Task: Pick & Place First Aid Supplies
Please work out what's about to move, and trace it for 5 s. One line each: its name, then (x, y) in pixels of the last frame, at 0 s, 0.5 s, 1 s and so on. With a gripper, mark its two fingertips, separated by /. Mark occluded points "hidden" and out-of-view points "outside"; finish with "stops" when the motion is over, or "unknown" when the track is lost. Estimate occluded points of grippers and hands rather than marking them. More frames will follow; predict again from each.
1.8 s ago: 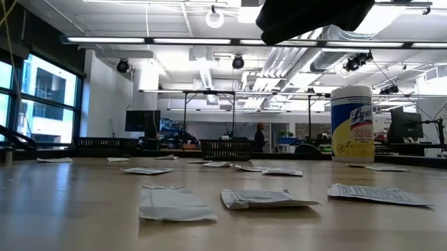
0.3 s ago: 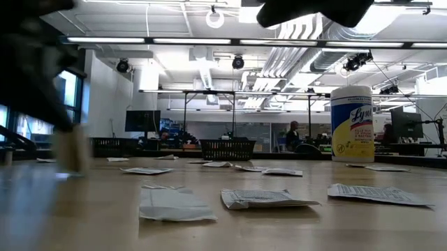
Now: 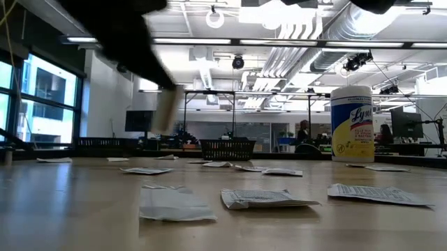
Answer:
white first aid packet: (167, 110) (213, 110) (205, 130) hidden hidden hidden hidden hidden hidden hidden hidden
white first aid packet: (173, 205) (173, 205) (173, 205) (173, 205) (173, 205) (173, 205) (173, 205) (173, 205) (172, 207) (194, 204) (190, 101)
white packet with printed text: (263, 199) (263, 199) (263, 199) (263, 199) (263, 199) (263, 199) (263, 199) (263, 199) (263, 199) (266, 198) (257, 191)
robot's left gripper: (176, 90)/(176, 90) (218, 100)/(218, 100) (224, 126)/(224, 126) (229, 128)/(235, 127) (226, 102)/(233, 98) (209, 85)/(214, 78) (148, 89)/(146, 81) (141, 96)/(141, 89) (141, 96)/(141, 89) (141, 97)/(141, 89) (144, 92)/(146, 86)
robot's right gripper: outside/(281, 1) outside outside outside outside (235, 4)/(237, 30) (162, 93)/(167, 108) (162, 173)/(161, 167) (178, 246)/(173, 226) (191, 235)/(190, 234) (168, 66)/(168, 67)

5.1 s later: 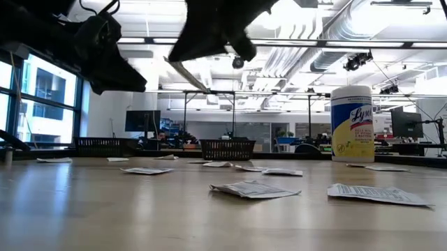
white first aid packet: (187, 75) (211, 99) hidden hidden hidden hidden hidden hidden hidden hidden hidden
robot's left gripper: (146, 89)/(147, 83) (133, 91)/(134, 86) (123, 102)/(123, 100) (122, 103)/(122, 100) (127, 99)/(126, 97) (126, 93)/(125, 90) (82, 125)/(80, 122) (110, 133)/(115, 133) (121, 158)/(128, 160) (121, 159)/(128, 161) (124, 162)/(124, 162)
robot's right gripper: (170, 63)/(170, 63) (193, 89)/(193, 89) (215, 125)/(215, 125) (218, 134)/(224, 137) (203, 98)/(213, 104) (171, 70)/(182, 77) (167, 13)/(181, 27) outside/(187, 13) stops

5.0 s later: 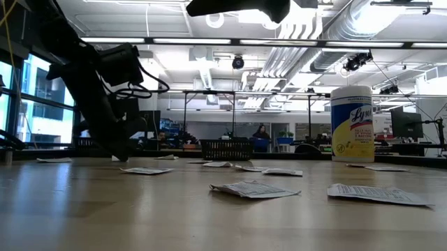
white first aid packet: (120, 158) (177, 131) (223, 109) hidden hidden hidden hidden hidden hidden hidden hidden
robot's left gripper: (124, 162)/(124, 162) (183, 118)/(183, 118) (217, 113)/(217, 113) (215, 139)/(215, 140) (209, 130)/(206, 136) (200, 98)/(200, 102) (167, 85)/(164, 84) outside outside outside (78, 161)/(49, 167)
robot's right gripper: outside/(188, 11) outside outside outside outside outside outside outside outside/(206, 2) outside outside

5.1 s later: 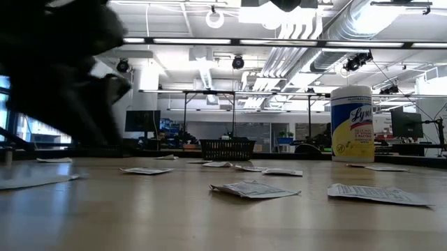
white first aid packet: (35, 181) (35, 181) (35, 181) (35, 181) (35, 181) (35, 181) (35, 181) (37, 181) (44, 179) (133, 147) (219, 104)
robot's left gripper: (118, 145)/(97, 148) (77, 62)/(43, 52) (71, 107)/(48, 103) (79, 134)/(56, 134) (87, 104)/(60, 99) (83, 128)/(50, 126) (85, 134)/(51, 134) (76, 174)/(52, 180) (70, 195)/(69, 195) (144, 135)/(144, 135) (219, 89)/(219, 89)
robot's right gripper: outside (130, 10)/(150, 29) (95, 45)/(117, 62) (90, 1)/(117, 27) (92, 4)/(118, 30) (90, 6)/(117, 31) (93, 12)/(118, 36) (96, 18)/(121, 41) (91, 16)/(116, 40) outside outside

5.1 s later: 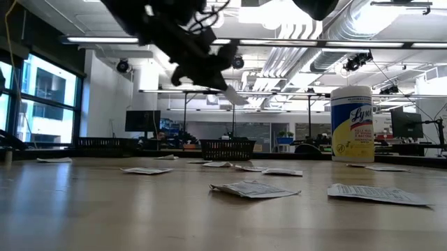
white first aid packet: (234, 96) (241, 124) (225, 135) hidden hidden hidden hidden hidden hidden hidden hidden
small first aid sachet: (167, 158) (167, 158) (167, 158) (167, 158) (167, 158) (167, 157) (167, 157) (168, 156) (168, 156) (168, 156) (163, 139)
robot's left gripper: (225, 90)/(225, 90) (234, 116)/(234, 116) (219, 132)/(219, 132) (213, 134)/(220, 134) (183, 113)/(188, 113) (173, 140)/(176, 140) (167, 160)/(168, 161) (170, 144)/(174, 145) (176, 152)/(180, 152) (174, 158)/(177, 159) (171, 137)/(171, 137)
robot's right gripper: outside outside outside/(197, 4) outside/(196, 9) outside/(201, 8) outside/(197, 1) outside/(193, 6) outside/(193, 10) outside/(194, 10) outside/(196, 13) outside/(197, 14)

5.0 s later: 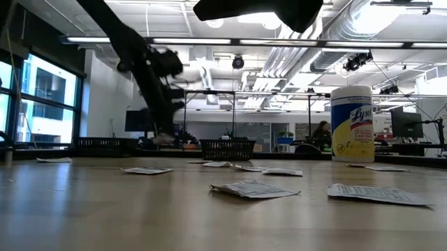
small first aid sachet: (163, 139) (120, 134) hidden hidden hidden hidden hidden hidden hidden hidden hidden
white first aid packet: (55, 160) (55, 160) (55, 160) (55, 160) (55, 160) (55, 159) (72, 161) (93, 163) (97, 163) (98, 161) (106, 160)
robot's left gripper: (171, 137)/(171, 137) (122, 122)/(122, 122) (115, 145)/(118, 146) (122, 123)/(128, 123) (90, 141)/(93, 142) (59, 150)/(64, 154) (80, 162)/(85, 163) (111, 142)/(114, 139) (115, 149)/(120, 150) (113, 161)/(114, 162) (116, 169)/(117, 172)
robot's right gripper: outside/(197, 14) outside/(197, 14) outside/(196, 13) outside/(196, 13) outside/(192, 5) outside/(192, 6) outside/(193, 3) outside/(193, 3) outside/(192, 1) stops

